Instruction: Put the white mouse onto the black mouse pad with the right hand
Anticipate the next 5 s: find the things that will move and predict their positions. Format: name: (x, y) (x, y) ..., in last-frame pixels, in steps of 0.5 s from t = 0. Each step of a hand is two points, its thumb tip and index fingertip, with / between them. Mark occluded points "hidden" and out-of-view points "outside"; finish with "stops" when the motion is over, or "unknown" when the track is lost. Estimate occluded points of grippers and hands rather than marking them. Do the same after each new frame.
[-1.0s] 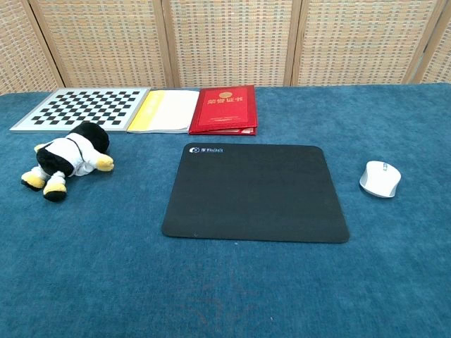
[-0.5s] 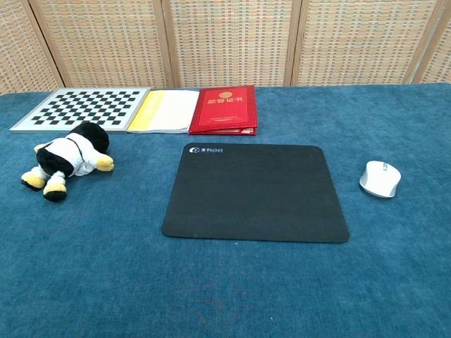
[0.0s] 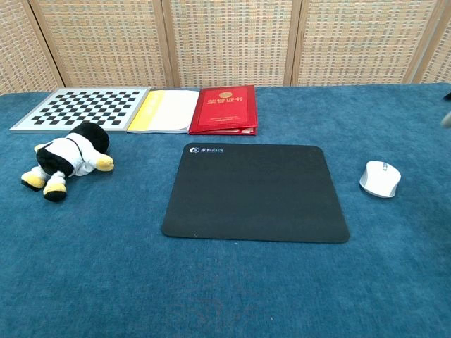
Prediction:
white computer mouse: (381, 179) (381, 179) (381, 179) (393, 182) (403, 187) (407, 189) (407, 189) (392, 182) (354, 167) (302, 173) (277, 180)
five-fingered robot hand: outside (398, 123)/(359, 137) (382, 143)/(349, 157) (404, 149)/(375, 164) (426, 152)/(394, 148) (438, 188)/(396, 129) (427, 205)/(393, 156) (407, 199)/(378, 164) (373, 179)/(340, 151) (325, 179)/(284, 164) (299, 181)/(259, 175)

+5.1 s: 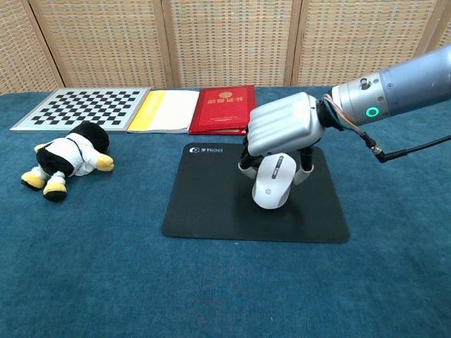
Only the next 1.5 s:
white computer mouse: (273, 181) (257, 176) stops
five-fingered robot hand: (295, 182)/(256, 177) (280, 168)/(228, 170) (297, 140)/(219, 137) (394, 99)/(327, 44)

